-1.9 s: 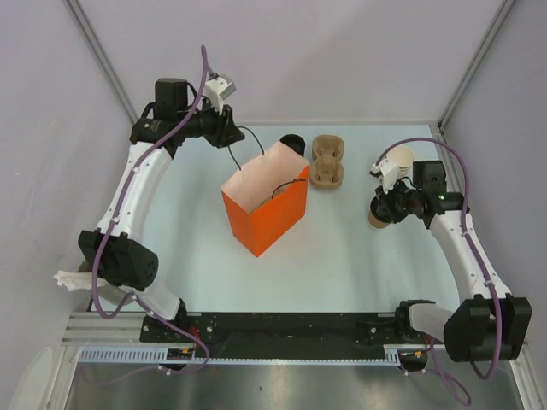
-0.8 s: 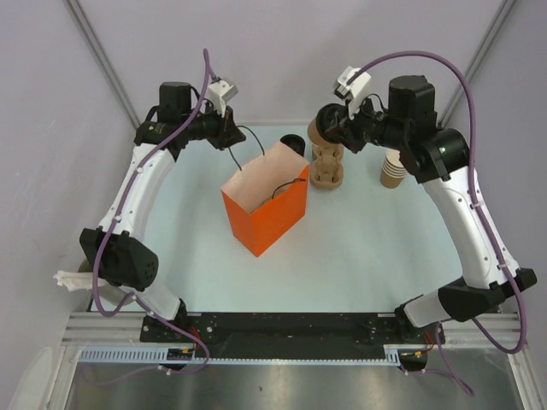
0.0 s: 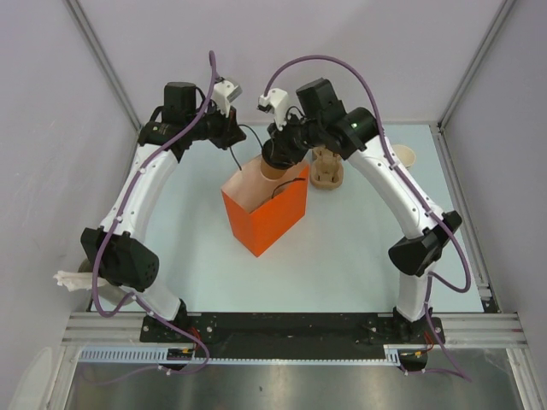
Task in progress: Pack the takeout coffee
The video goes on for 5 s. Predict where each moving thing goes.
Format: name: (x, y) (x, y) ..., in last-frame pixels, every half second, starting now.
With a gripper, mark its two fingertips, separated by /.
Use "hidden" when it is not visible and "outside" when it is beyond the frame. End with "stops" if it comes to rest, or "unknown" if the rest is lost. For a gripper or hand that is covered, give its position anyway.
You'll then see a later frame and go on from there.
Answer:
brown coffee cup with black lid: (275, 159) (278, 175) (279, 183) hidden hidden hidden hidden hidden hidden hidden hidden
robot's left gripper: (246, 136)/(246, 136) (245, 136)/(245, 137) (245, 136)/(245, 136) (238, 134)/(238, 134) (228, 131)/(228, 131) (225, 132)/(225, 132) (226, 136)/(226, 136) (230, 138)/(230, 138) stops
robot's right gripper: (274, 158)/(274, 157) (273, 172)/(274, 171) (274, 182)/(275, 181) (276, 191)/(277, 190) (277, 195)/(278, 194) (277, 197)/(277, 196) (278, 197)/(278, 196) (277, 197)/(278, 196) (278, 200)/(278, 199) stops

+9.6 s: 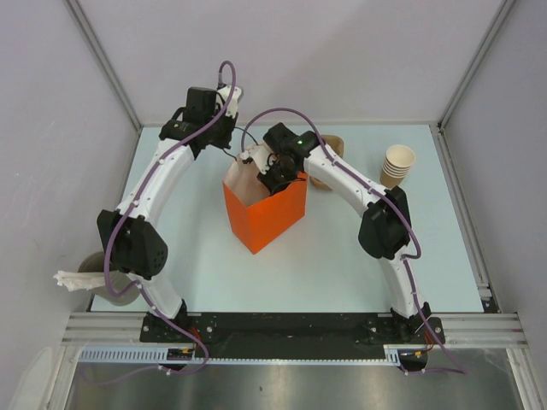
orange paper bag: (264, 196) (264, 196) (264, 197) (264, 197) (263, 198) (263, 198) (270, 204) (275, 208) stops
robot's left gripper: (231, 138)/(231, 138) (232, 138)/(232, 138) (232, 138)/(232, 138) (232, 138)/(232, 138) (233, 138)/(233, 138) (232, 137)/(233, 137) (230, 136)/(237, 139) (226, 134)/(243, 142) (225, 132)/(249, 144) (228, 130)/(252, 144) (232, 125)/(255, 141)
robot's right gripper: (278, 202)/(279, 202) (278, 203)/(278, 202) (278, 204)/(278, 204) (278, 205)/(278, 204) (276, 207)/(280, 200) (273, 207)/(283, 190) (269, 188)/(283, 162) (271, 177)/(287, 150) (299, 156)/(320, 129) (324, 153)/(347, 130) (338, 153)/(361, 135)

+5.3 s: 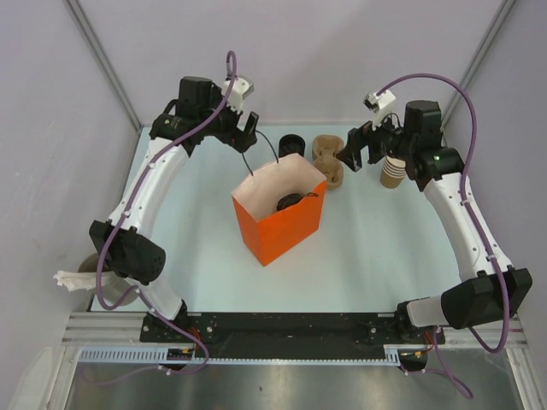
orange paper bag: (278, 208) (276, 205) (274, 202) (274, 202) (274, 202) (269, 199) (250, 190) (227, 192) (219, 192) stops
brown coffee cup with black lid: (290, 207) (288, 205) (285, 202) (285, 202) (285, 202) (279, 199) (255, 188) (234, 189) (227, 190) stops
robot's left gripper: (233, 123)/(256, 140) (232, 117)/(256, 136) (223, 104)/(249, 125) (229, 113)/(253, 132) (243, 134)/(243, 134) (228, 137)/(228, 137) (213, 134)/(213, 134) (188, 135)/(188, 135) (177, 135)/(196, 145) (143, 124)/(178, 140) (123, 190)/(157, 210)
robot's right gripper: (338, 154)/(361, 137) (337, 156)/(360, 140) (340, 156)/(363, 141) (342, 156)/(365, 141) (342, 152)/(365, 137) (332, 140)/(354, 128) (314, 123)/(333, 112) (294, 126)/(311, 115) (289, 130)/(306, 119) (298, 136)/(312, 122) (315, 167)/(329, 150)

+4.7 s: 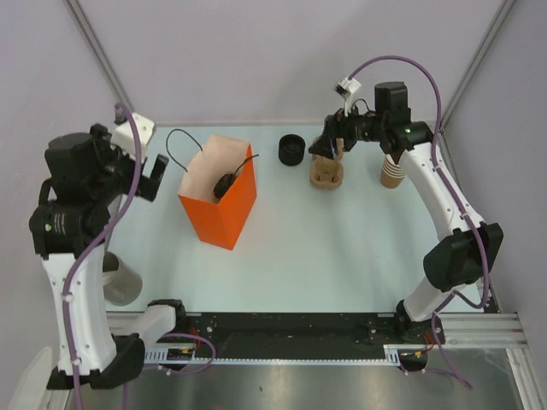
robot's left gripper: (120, 153)/(158, 171) (114, 212)/(147, 232) (117, 243)/(152, 259) (106, 231)/(142, 237) (84, 247)/(120, 251) (82, 254)/(115, 262) (86, 271)/(107, 278) (91, 275)/(100, 278) (96, 275)/(96, 275) (86, 251)/(86, 251) (91, 233)/(91, 233)
robot's right gripper: (309, 150)/(323, 135) (315, 189)/(328, 169) (313, 213)/(325, 194) (315, 216)/(326, 198) (315, 218)/(327, 199) (312, 224)/(322, 204) stops

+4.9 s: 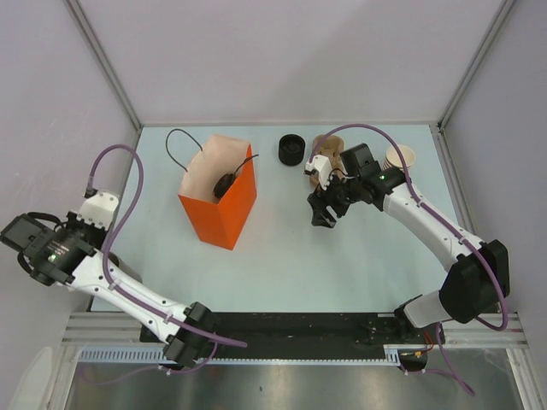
grey straw holder: (111, 278) (111, 278) (111, 278) (111, 278) (112, 275) (123, 253) (137, 237) stops
white wrapped straw: hidden hidden hidden hidden hidden hidden hidden (118, 188) (141, 172) (176, 161) (195, 176)
robot's left gripper: (94, 238)/(94, 238) (82, 239)/(110, 251) (92, 262)/(112, 278) (103, 271)/(109, 276) (103, 267)/(104, 267) (116, 240)/(117, 240) (119, 222)/(119, 222) (111, 195)/(112, 196) (127, 170)/(128, 170) (153, 167)/(154, 168) (184, 182)/(184, 182)

